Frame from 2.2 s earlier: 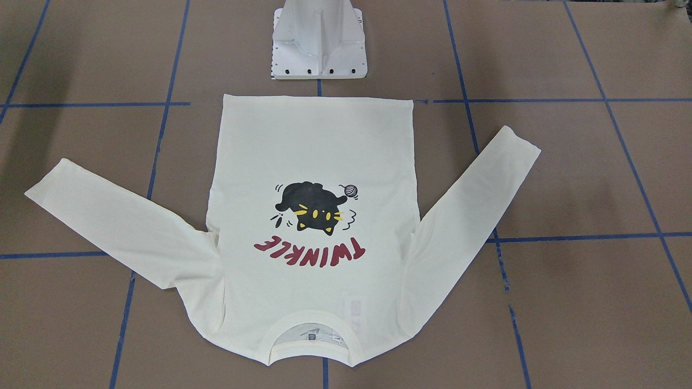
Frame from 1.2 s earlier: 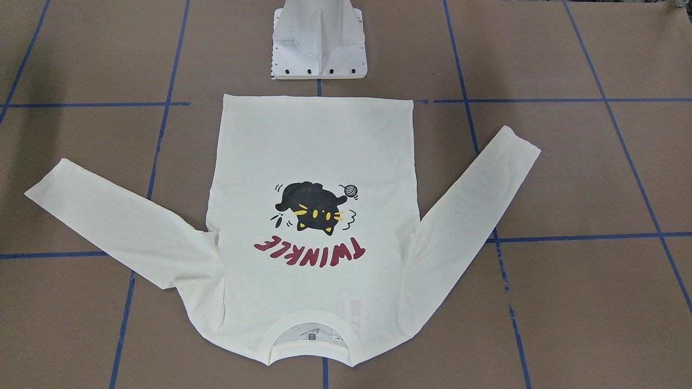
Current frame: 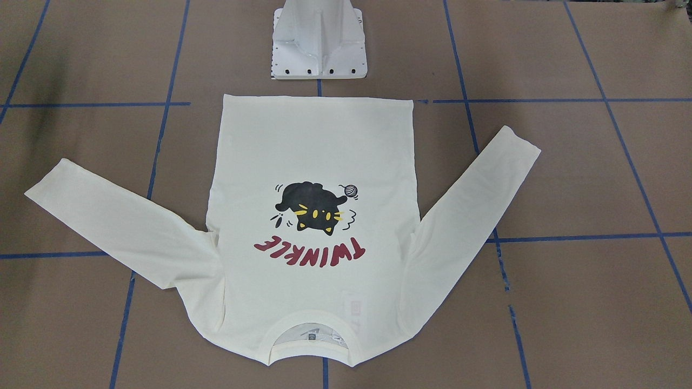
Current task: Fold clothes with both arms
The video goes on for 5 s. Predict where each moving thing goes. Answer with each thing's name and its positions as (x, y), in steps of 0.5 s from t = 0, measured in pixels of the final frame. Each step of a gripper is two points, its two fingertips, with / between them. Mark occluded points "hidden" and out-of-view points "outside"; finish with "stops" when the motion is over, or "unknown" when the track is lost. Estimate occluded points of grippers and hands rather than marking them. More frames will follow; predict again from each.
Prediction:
cream long-sleeve shirt with cat print: (310, 228) (310, 228) (310, 228) (310, 228) (310, 228) (311, 228) (311, 228) (314, 228) (320, 229) (326, 229) (329, 228)
robot's right gripper: outside (29, 184)/(1, 188) (41, 193)/(16, 198) (42, 193)/(19, 197) (41, 194)/(25, 196) (37, 195)/(37, 195) (52, 187)/(52, 187) (92, 189)/(92, 189) (179, 214)/(178, 214) (317, 247)/(317, 247) (387, 249)/(387, 249)

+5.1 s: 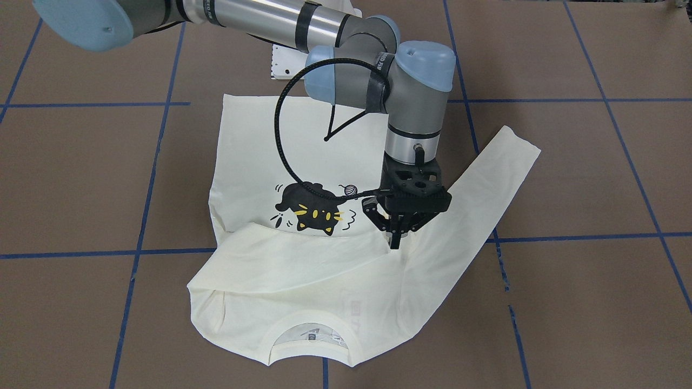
robot's left gripper: outside outside outside outside (674, 144)/(628, 121) (584, 140)/(548, 121) (532, 134)/(499, 121) (524, 132)/(494, 121) (523, 133)/(497, 125) (519, 134)/(500, 128) (517, 134)/(502, 129)
robot's right gripper: (393, 247)/(392, 247) (415, 244)/(414, 244) (440, 239)/(409, 239) (415, 235)/(359, 236) (280, 252)/(221, 262) (124, 231)/(63, 251) (10, 180)/outside outside stops

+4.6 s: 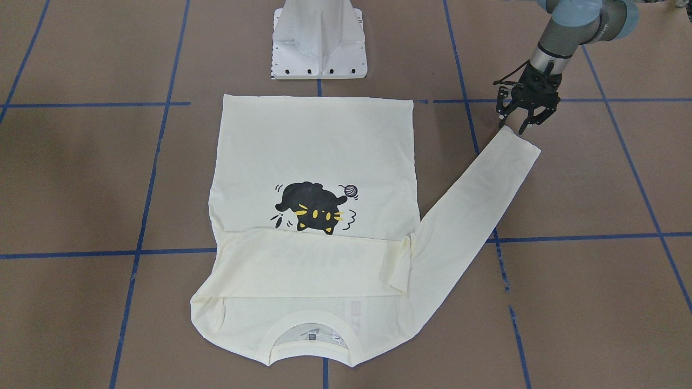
robot's left gripper: (519, 134)/(500, 128) (515, 134)/(503, 130) (509, 133)/(509, 133) (516, 136)/(501, 132) (524, 137)/(495, 128) (521, 139)/(497, 132) (514, 139)/(502, 135) (511, 142)/(511, 142) (520, 178)/(519, 177) (473, 209)/(472, 208) (391, 261)/(390, 261)

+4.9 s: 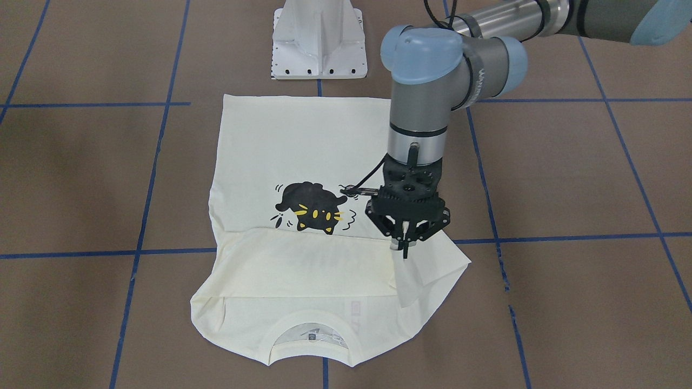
robot's left gripper: (405, 253)/(404, 252) (310, 270)/(308, 270) (255, 237)/(254, 237) (230, 219)/(229, 218) (230, 217)/(202, 203) (288, 226)/(248, 205) (378, 195)/(339, 173) (448, 149)/(410, 131) (425, 119)/(399, 113) (425, 113)/(404, 110) (420, 107)/(403, 106)
robot's right gripper: outside outside outside outside outside (26, 165)/outside (112, 157)/(59, 166) (183, 124)/(143, 128) (223, 84)/(191, 84) (231, 78)/(200, 79) (231, 78)/(200, 79)

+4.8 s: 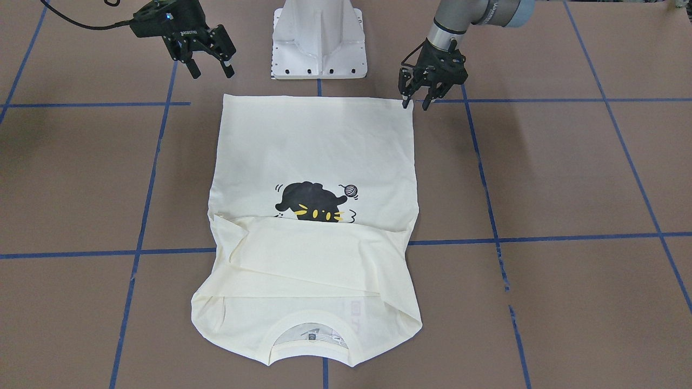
robot's left gripper: (423, 110)/(404, 108) (419, 106)/(402, 105) (416, 106)/(401, 105) (413, 106)/(401, 105) (406, 105)/(406, 105) stops
robot's right gripper: (231, 78)/(200, 79) (231, 78)/(200, 79) (231, 78)/(200, 79) (231, 78)/(200, 79) (230, 79)/(200, 79) (228, 81)/(199, 78) (225, 93)/(202, 87) (230, 100)/(210, 93) (237, 101)/(218, 96) (235, 101)/(227, 98) (230, 96)/(230, 96)

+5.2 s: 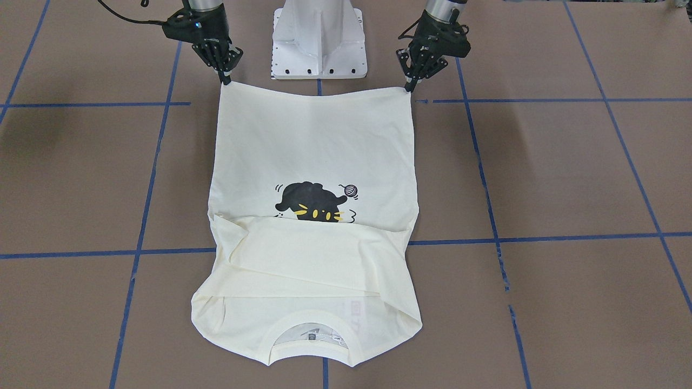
cream long-sleeve shirt with cat print: (311, 226) (313, 199) (315, 172) (317, 158) (318, 181) (320, 204) (320, 209) stops
robot's left gripper: (408, 90)/(408, 90) (422, 14)/(422, 14) (429, 19)/(429, 19) (443, 85)/(443, 84) (447, 164)/(446, 164) (442, 233)/(442, 233) (438, 244)/(438, 244) (443, 236)/(421, 235) (445, 181)/(408, 175) (435, 159)/(413, 157) (425, 153)/(406, 150)
robot's right gripper: (227, 83)/(226, 83) (208, 24)/(207, 24) (199, 27)/(198, 27) (187, 74)/(186, 74) (206, 156)/(205, 155) (196, 220)/(195, 220) (200, 243)/(199, 243) (215, 243)/(197, 238) (227, 235)/(185, 226) stops

